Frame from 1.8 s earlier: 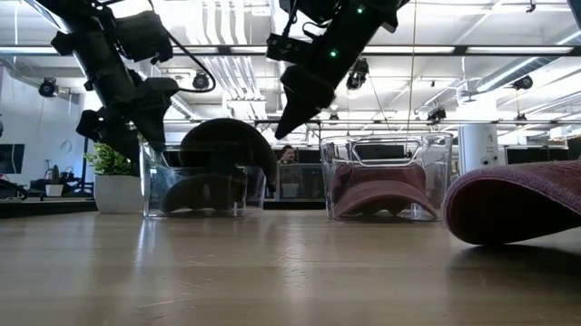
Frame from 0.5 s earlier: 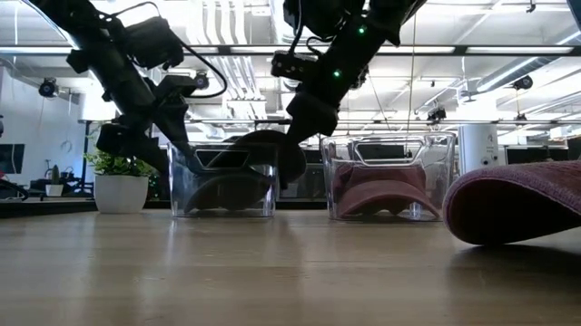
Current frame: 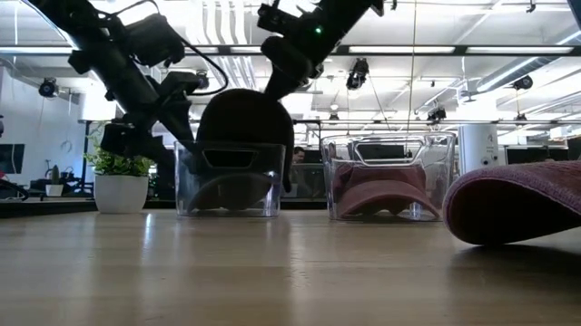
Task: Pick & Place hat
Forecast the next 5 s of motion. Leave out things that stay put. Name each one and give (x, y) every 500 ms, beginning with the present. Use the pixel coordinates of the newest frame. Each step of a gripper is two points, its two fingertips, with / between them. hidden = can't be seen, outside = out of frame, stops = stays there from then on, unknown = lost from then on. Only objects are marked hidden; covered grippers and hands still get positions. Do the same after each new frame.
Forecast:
dark baseball cap: (245, 136) (241, 122) (231, 129) (229, 156) (232, 165) (240, 163) (243, 177) (235, 180) stops
clear plastic bin: (231, 179) (239, 179) (232, 178) (232, 179) (235, 179) (240, 178) (244, 178) (235, 178) stops
dark baseball cap: (231, 189) (235, 189) (230, 189) (230, 191) (234, 191) (239, 191) (242, 192) (235, 193) stops
robot's left gripper: (176, 165)/(193, 149) (181, 161)/(198, 144) (177, 164)/(193, 148) (176, 164)/(192, 148) (188, 148)/(204, 130) (209, 120)/(223, 99) (229, 159)/(244, 140) (229, 134)/(244, 121) (236, 117)/(247, 109) (217, 150)/(231, 145) (217, 160)/(232, 154)
robot's right gripper: (260, 104)/(260, 104) (244, 79)/(244, 79) (224, 90)/(224, 90) (228, 123)/(228, 123) (251, 149)/(252, 146) (256, 139)/(256, 132) (264, 97)/(264, 92) (301, 57)/(304, 59) (270, 112)/(273, 117) (242, 147)/(244, 149) (236, 161)/(238, 163)

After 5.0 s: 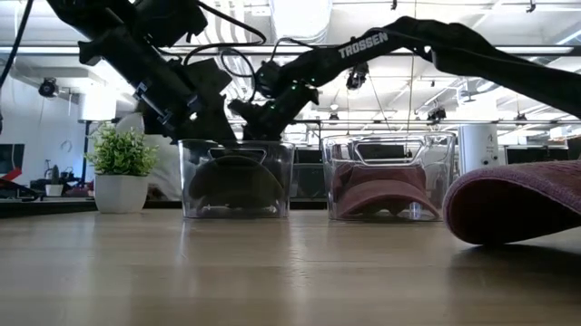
robot's left gripper: (217, 160)/(232, 154) (218, 159)/(232, 153) (221, 156)/(234, 150) (213, 151)/(226, 144) (229, 121)/(241, 113) (239, 68)/(247, 52) (260, 64)/(260, 41) (255, 60)/(242, 13) (229, 97)/(219, 15) (356, 108)/outside (456, 211)/(518, 121)
robot's right gripper: (236, 161)/(238, 163) (238, 126)/(239, 128) (224, 155)/(225, 157) (231, 155)/(233, 157) (259, 120)/(260, 122) (324, 82)/(325, 84) (444, 82)/(446, 84) outside outside outside outside

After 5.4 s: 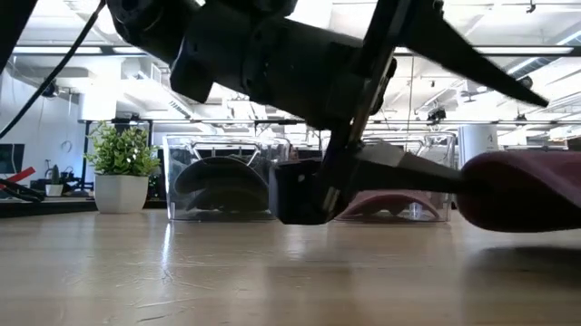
maroon baseball cap: (539, 191) (543, 167) (534, 117) (525, 67) (493, 36) (370, 77) (332, 74) (364, 49) (354, 68) (268, 113) (192, 174)
robot's left gripper: (475, 167)/(522, 89) (478, 135)/(518, 63) (480, 123)/(513, 65) (491, 103)/(499, 90) outside outside outside outside outside outside outside
robot's right gripper: outside outside outside outside outside outside outside (314, 67)/(314, 67) (329, 78)/(330, 79) (447, 23)/(447, 23) (399, 162)/(399, 162)

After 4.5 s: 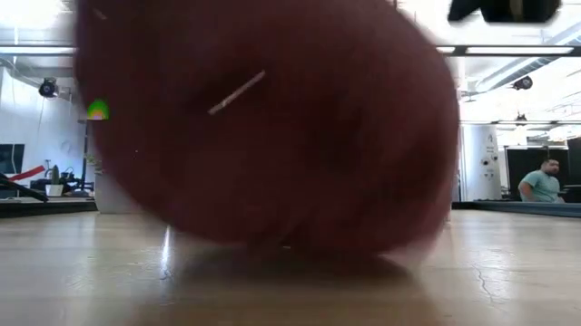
maroon baseball cap: (268, 113) (192, 174) (199, 171) (219, 160) (219, 158) (225, 151) (227, 138) (245, 110) (330, 97) (369, 93) (377, 149)
robot's left gripper: outside outside outside (103, 77)/(100, 78) (70, 90)/(66, 91) (35, 87)/(31, 88) (50, 55)/(46, 56) (96, 26)/(93, 27) outside outside (291, 45)/(292, 43)
robot's right gripper: (447, 23)/(447, 23) (399, 162)/(399, 162) (333, 196)/(334, 196) (136, 229)/(138, 230) (174, 273)/(174, 273) (196, 211)/(197, 211) (213, 104)/(218, 111) outside outside outside outside

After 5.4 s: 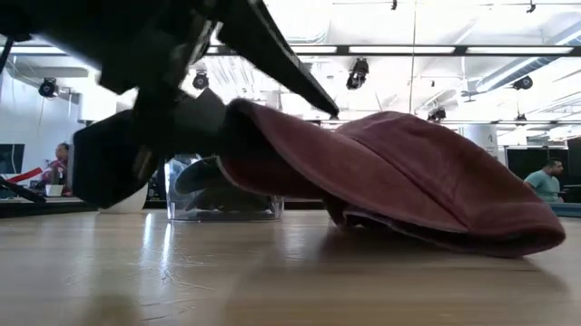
maroon baseball cap: (395, 181) (393, 186) (392, 190) (390, 195) (395, 193) (363, 163) (400, 175) (426, 188) (435, 197) (444, 196) (453, 191)
robot's left gripper: (297, 133)/(323, 96) (121, 226)/(112, 179) (165, 111)/(136, 123) (205, 180)/(179, 193) (234, 183)/(201, 185) (229, 198)/(197, 207) (248, 197)/(230, 205) (243, 231)/(220, 245) (245, 233)/(223, 246) (298, 127)/(292, 115) (321, 203)/(325, 212)
robot's right gripper: outside outside outside outside (574, 214)/outside (464, 190)/(502, 229) outside (509, 162)/(545, 207) (465, 169)/(493, 203) (544, 157)/(573, 203) outside

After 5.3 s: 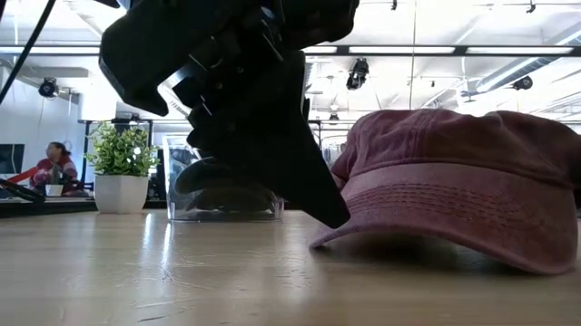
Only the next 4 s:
maroon baseball cap: (458, 188) (433, 175) (421, 162) (430, 150) (424, 120) (397, 64) (382, 75) (368, 103) (355, 130)
robot's left gripper: (319, 213)/(322, 225) (309, 232)/(306, 247) (317, 237)/(314, 254) (315, 235)/(314, 251) (264, 98)/(267, 80) (257, 50)/(272, 15) (260, 49)/(279, 14) (260, 57)/(278, 30) (263, 62)/(281, 39)
robot's right gripper: (576, 181)/outside (518, 196)/(535, 231) (459, 101)/(465, 145) (432, 113)/(439, 133) (448, 43)/(449, 44) (420, 9)/(420, 9) (387, 97)/(388, 97) (367, 137)/(367, 138) (385, 150)/(392, 162)

